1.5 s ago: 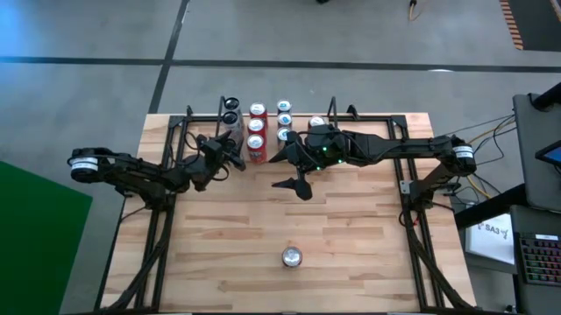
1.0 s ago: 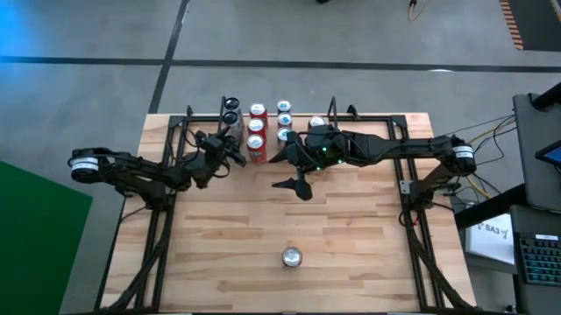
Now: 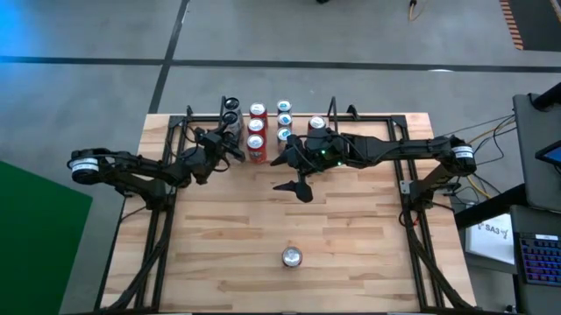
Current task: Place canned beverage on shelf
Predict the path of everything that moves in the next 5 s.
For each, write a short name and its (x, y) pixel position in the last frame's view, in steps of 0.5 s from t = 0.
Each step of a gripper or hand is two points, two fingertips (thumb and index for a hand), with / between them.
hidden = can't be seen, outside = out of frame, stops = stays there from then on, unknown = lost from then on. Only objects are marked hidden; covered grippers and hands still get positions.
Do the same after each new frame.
robot's left gripper: (230, 123)/(241, 129) (229, 123)/(240, 128) (230, 122)/(241, 128) (233, 122)/(244, 128) (233, 122)/(244, 128) (232, 122)/(245, 128) (229, 119)/(242, 126) (222, 114)/(236, 121) (225, 138)/(238, 150) (229, 166)/(231, 170) (230, 154)/(230, 154)
robot's right gripper: (273, 188)/(271, 166) (273, 188)/(271, 167) (274, 188)/(271, 167) (273, 188)/(271, 167) (274, 189)/(271, 168) (274, 189)/(271, 168) (273, 188)/(271, 167) (273, 188)/(271, 167) (278, 190)/(276, 169) stops

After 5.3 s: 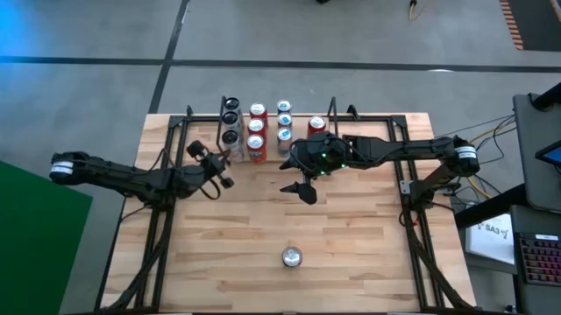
red soda can: (292, 257) (292, 257) (292, 257) (292, 257) (292, 257) hidden hidden hidden hidden hidden (280, 194)
robot's left gripper: (230, 151)/(230, 151) (227, 147)/(227, 147) (227, 151)/(227, 151) (231, 172)/(231, 172) (234, 182)/(234, 182) (235, 190)/(235, 190) (239, 194)/(239, 194) (242, 196)/(242, 196) (243, 198)/(243, 198) (243, 198)/(244, 202) (260, 188)/(265, 209)
robot's right gripper: (280, 190)/(280, 170) (275, 176)/(277, 155) (270, 150)/(275, 131) (272, 206)/(276, 194) (283, 234)/(295, 219) (284, 255)/(298, 238) (291, 265)/(304, 246) (290, 269)/(302, 251) (285, 264)/(296, 247) (285, 240)/(295, 225) (281, 202)/(290, 184)

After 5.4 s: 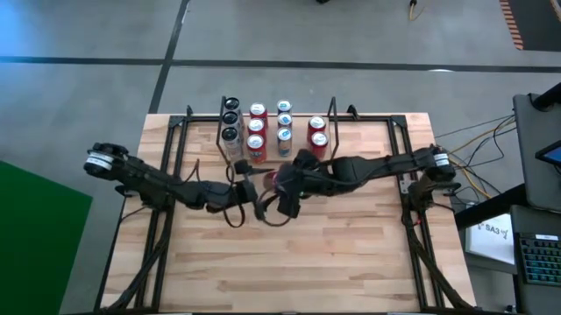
red soda can: (275, 182) (273, 191) (271, 197) (269, 202) (267, 208) (262, 200) (257, 192) (256, 194) (255, 191) (259, 192) (258, 188)
robot's left gripper: (274, 169)/(281, 191) (278, 179)/(283, 199) (276, 194)/(279, 213) (274, 193)/(278, 212) (275, 197)/(278, 217) (257, 201)/(257, 222) (258, 178)/(261, 199) (264, 186)/(265, 207) (262, 179)/(265, 200) stops
robot's right gripper: (277, 190)/(283, 173) (273, 200)/(278, 183) (271, 213)/(275, 196) (270, 214)/(275, 192) (277, 210)/(281, 185) (279, 221)/(279, 194) (278, 201)/(279, 176) (283, 200)/(280, 174) (272, 200)/(269, 174) (252, 207)/(248, 180) (245, 199)/(243, 179)

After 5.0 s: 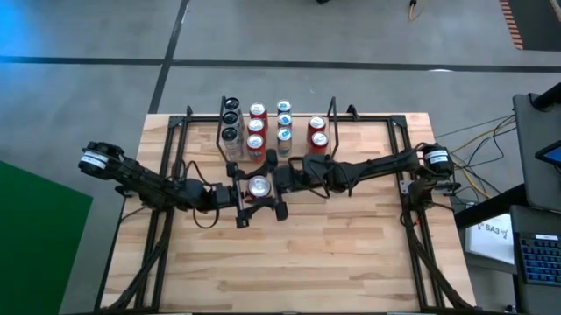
red soda can: (258, 188) (257, 179) (258, 171) (263, 170) (272, 149) (280, 126) (288, 104) (300, 93) (314, 85) (328, 76) (326, 83)
robot's left gripper: (265, 176)/(269, 200) (261, 167)/(269, 189) (260, 163)/(269, 185) (259, 162)/(270, 187) (247, 153)/(259, 178) (234, 147)/(246, 172) (222, 136)/(238, 160) (221, 135)/(237, 158) (229, 136)/(245, 158) (232, 133)/(249, 154) (234, 127)/(251, 147)
robot's right gripper: (245, 199)/(243, 179) (244, 189)/(243, 169) (245, 178)/(245, 160) (250, 178)/(250, 160) (258, 156)/(259, 138) (265, 127)/(268, 111) (273, 107)/(277, 91) (288, 88)/(295, 75) (297, 83)/(305, 71) (315, 70)/(324, 59) (317, 76)/(323, 66)

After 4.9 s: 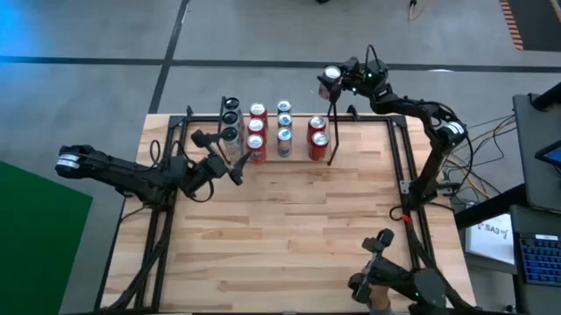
red soda can: (329, 83) (316, 85) (307, 93) (302, 98) (302, 99) (302, 103) (301, 107) (301, 107) (304, 101) (305, 107) (294, 131)
human hand: (364, 282)/(373, 266) (351, 282)/(352, 267) (341, 293)/(343, 272) (335, 297)/(339, 266) (334, 298)/(339, 266) (334, 301)/(338, 268) (333, 303)/(336, 271) (333, 304)/(336, 271) (339, 309)/(343, 275) outside outside
robot's left gripper: (235, 129)/(251, 149) (231, 123)/(248, 143) (223, 115)/(242, 133) (213, 108)/(234, 124) (208, 106)/(230, 122) (205, 105)/(228, 121) (216, 107)/(237, 127) (215, 100)/(235, 119) (223, 105)/(241, 126) (244, 116)/(257, 140) (266, 130)/(273, 155)
robot's right gripper: (319, 75)/(325, 65) (307, 78)/(311, 68) (297, 88)/(299, 77) (290, 95)/(292, 84) (290, 97)/(293, 85) (290, 101)/(292, 89) (289, 105)/(291, 93) (289, 105)/(292, 94) (291, 103)/(293, 91) (296, 102)/(296, 86) (277, 145)/(275, 126)

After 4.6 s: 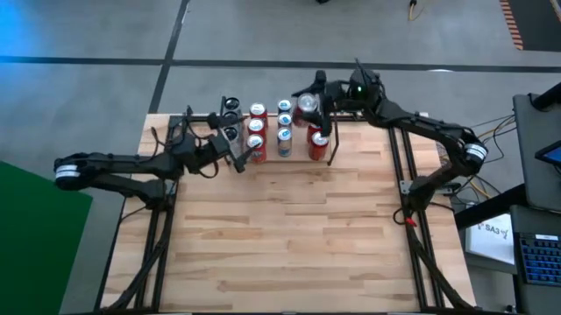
red soda can: (305, 109) (291, 137) (283, 148) (281, 147) (279, 145) (281, 159) (281, 170) (280, 172) (279, 172) (281, 167) (286, 144)
robot's left gripper: (247, 118)/(260, 142) (271, 131)/(277, 156) (285, 140)/(288, 163) (282, 137)/(286, 155) (281, 137)/(286, 155) (283, 149)/(287, 167) (283, 162)/(286, 181) (282, 163)/(286, 182) (282, 162)/(286, 180) (281, 159)/(287, 182) (270, 148)/(277, 174)
robot's right gripper: (294, 111)/(293, 94) (274, 151)/(272, 131) (269, 157)/(267, 137) (269, 157)/(267, 136) (275, 149)/(274, 129) (306, 144)/(307, 127) (306, 177)/(304, 156) (294, 180)/(292, 157) (282, 180)/(280, 157) (281, 175)/(281, 157) (290, 153)/(292, 134)

